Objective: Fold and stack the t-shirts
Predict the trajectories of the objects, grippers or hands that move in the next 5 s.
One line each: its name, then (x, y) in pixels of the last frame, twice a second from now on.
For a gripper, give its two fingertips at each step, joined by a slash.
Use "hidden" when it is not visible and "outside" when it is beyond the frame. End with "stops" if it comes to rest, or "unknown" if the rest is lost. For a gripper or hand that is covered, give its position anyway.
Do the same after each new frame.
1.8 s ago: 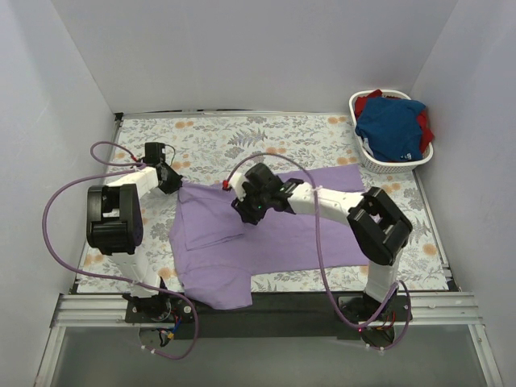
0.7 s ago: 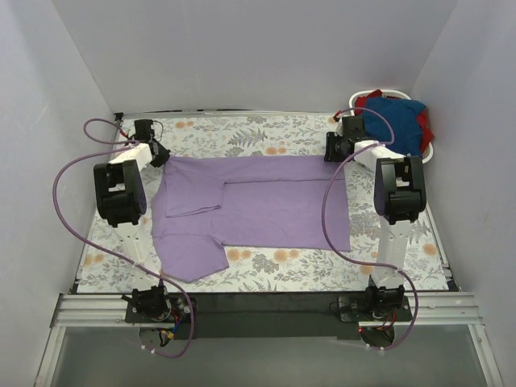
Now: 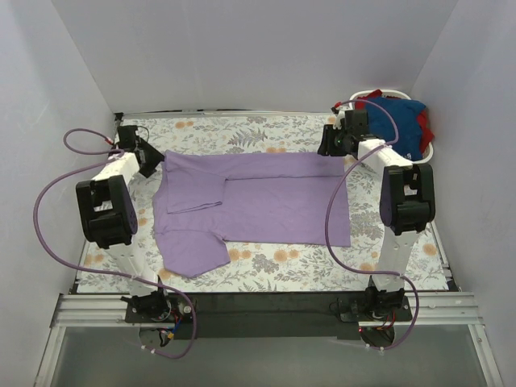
purple t-shirt: (248, 203) (248, 203) (246, 199) (244, 195) (244, 194) (249, 192) stops
robot's left gripper: (156, 170)/(163, 161) (168, 178)/(171, 174) (163, 181)/(166, 177) (163, 170)/(172, 159) (150, 205)/(160, 193) (151, 229)/(163, 213) (155, 235)/(164, 224) (157, 229)/(166, 220) (160, 226)/(162, 224) stops
robot's right gripper: (319, 152)/(327, 152) (320, 163)/(328, 163) (323, 159)/(330, 160) (325, 146)/(333, 146) (316, 191)/(325, 190) (336, 202)/(345, 203) (334, 196)/(343, 196) (329, 210)/(338, 210) (337, 212)/(346, 212) (345, 223)/(356, 223) (347, 221)/(356, 223)

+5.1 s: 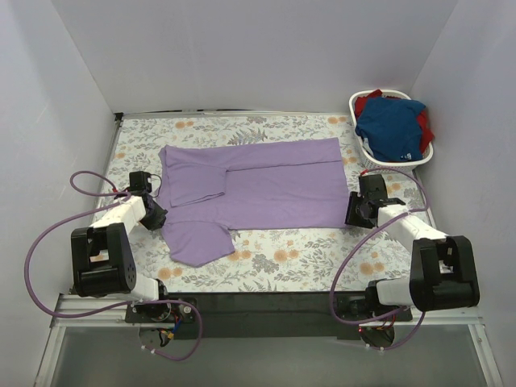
purple t-shirt: (250, 192) (250, 192) (247, 189) (246, 181) (246, 176) (247, 174) stops
robot's left gripper: (160, 226)/(161, 224) (158, 226)/(160, 225) (156, 212)/(157, 210) (157, 193)/(159, 192) (156, 183)/(158, 181) (160, 183)/(162, 182) (157, 185)/(165, 177) (159, 202)/(175, 188) (172, 228)/(185, 219) (177, 224)/(187, 216) (185, 198)/(186, 197)
robot's right gripper: (348, 222)/(357, 224) (351, 224)/(351, 224) (352, 204)/(352, 204) (347, 185)/(347, 185) (348, 176)/(348, 176) (345, 176)/(345, 176) (343, 176)/(346, 177) (323, 180)/(336, 180) (302, 222)/(316, 218) (298, 226)/(319, 220) (298, 226)/(320, 218)

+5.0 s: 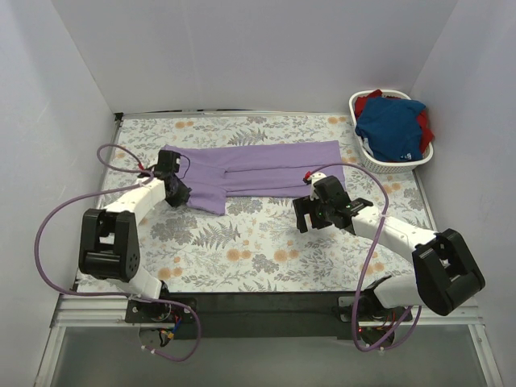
purple t-shirt: (249, 173) (251, 170) (252, 170) (252, 170) (252, 170) (252, 170) (252, 170) (252, 170) (252, 171) (248, 184) (244, 189)
robot's left gripper: (184, 202)/(186, 200) (191, 165)/(192, 164) (192, 146)/(193, 145) (192, 140)/(193, 139) (191, 141)/(192, 140) (173, 152)/(189, 138) (144, 205)/(154, 186) (153, 203)/(161, 188) (157, 202)/(158, 200) (160, 242)/(163, 234) (137, 218)/(147, 199)
robot's right gripper: (298, 226)/(320, 218) (297, 218)/(319, 209) (286, 196)/(306, 184) (279, 186)/(297, 172) (289, 174)/(308, 160) (309, 174)/(330, 167) (313, 188)/(329, 187) (313, 187)/(327, 187) (327, 189)/(339, 193) (347, 217)/(361, 224) (319, 186)/(333, 188)

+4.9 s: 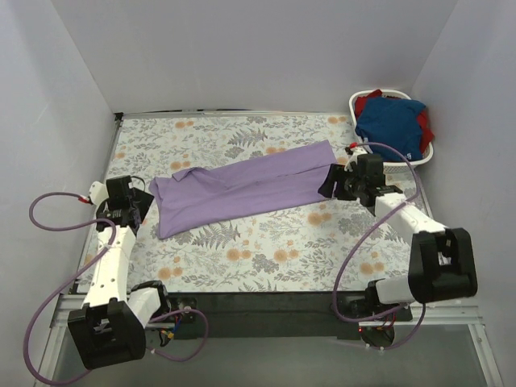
purple t-shirt: (244, 189) (244, 189) (279, 198) stops
robot's left gripper: (137, 219)/(147, 200) (143, 212)/(157, 195) (149, 211)/(165, 196) (174, 202)/(189, 188) (189, 192)/(204, 181) (189, 193)/(204, 182) (190, 193)/(205, 182) (190, 193)/(205, 182) (190, 193)/(205, 182) (198, 171)/(212, 162) (203, 169)/(217, 162)
robot's right gripper: (320, 190)/(334, 192) (323, 186)/(338, 188) (356, 213)/(373, 219) (295, 182)/(304, 179) (257, 182)/(263, 180) (242, 176)/(246, 174) (241, 178)/(242, 178) (242, 169)/(242, 169) (245, 170)/(250, 167) (254, 168)/(257, 168) (256, 177)/(259, 176)

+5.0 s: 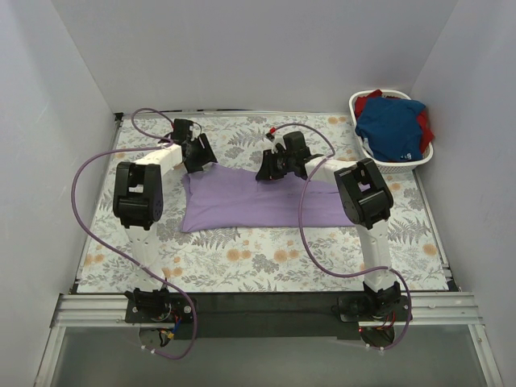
robot's left gripper: (204, 169)/(218, 162) (209, 169)/(223, 163) (212, 166)/(222, 162) (213, 164)/(219, 162) (215, 163)/(216, 163) (209, 170)/(210, 169) (204, 168)/(206, 167) (201, 182)/(203, 181) (200, 187)/(201, 186) (188, 195)/(203, 189) (193, 207)/(205, 199)
robot's right gripper: (256, 177)/(260, 176) (256, 175)/(260, 174) (257, 174)/(257, 174) (257, 174)/(257, 174) (256, 175)/(256, 175) (256, 164)/(256, 164) (259, 178)/(259, 178) (256, 181)/(256, 181) (255, 192)/(255, 192) (250, 202)/(253, 199) (272, 200)/(276, 197)

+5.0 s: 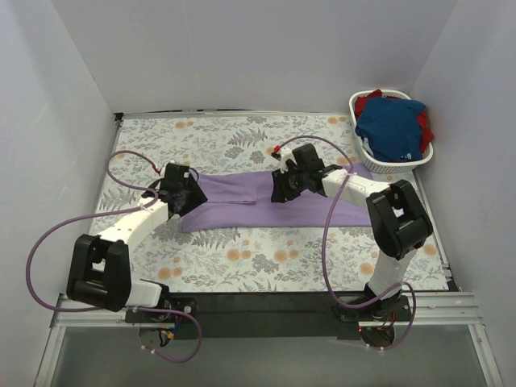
purple t-shirt: (281, 199) (281, 197) (273, 216) (268, 217) (272, 211) (287, 200) (278, 200) (268, 199) (260, 199) stops
robot's left gripper: (193, 207)/(205, 199) (190, 212)/(198, 205) (182, 181)/(193, 171) (159, 193)/(176, 179) (165, 205)/(183, 192) (167, 207)/(185, 194) (168, 206)/(186, 194) (168, 206)/(186, 194) (176, 209)/(194, 197) (208, 243)/(229, 234) (208, 266)/(229, 258)
robot's right gripper: (272, 200)/(276, 197) (311, 214)/(322, 212) (275, 249)/(285, 243) (220, 191)/(225, 186) (225, 177)/(232, 173) (259, 151)/(267, 149) (285, 214)/(291, 212) (267, 247)/(273, 243) (236, 237)/(247, 229) (297, 271)/(309, 265) (295, 271)/(302, 268)

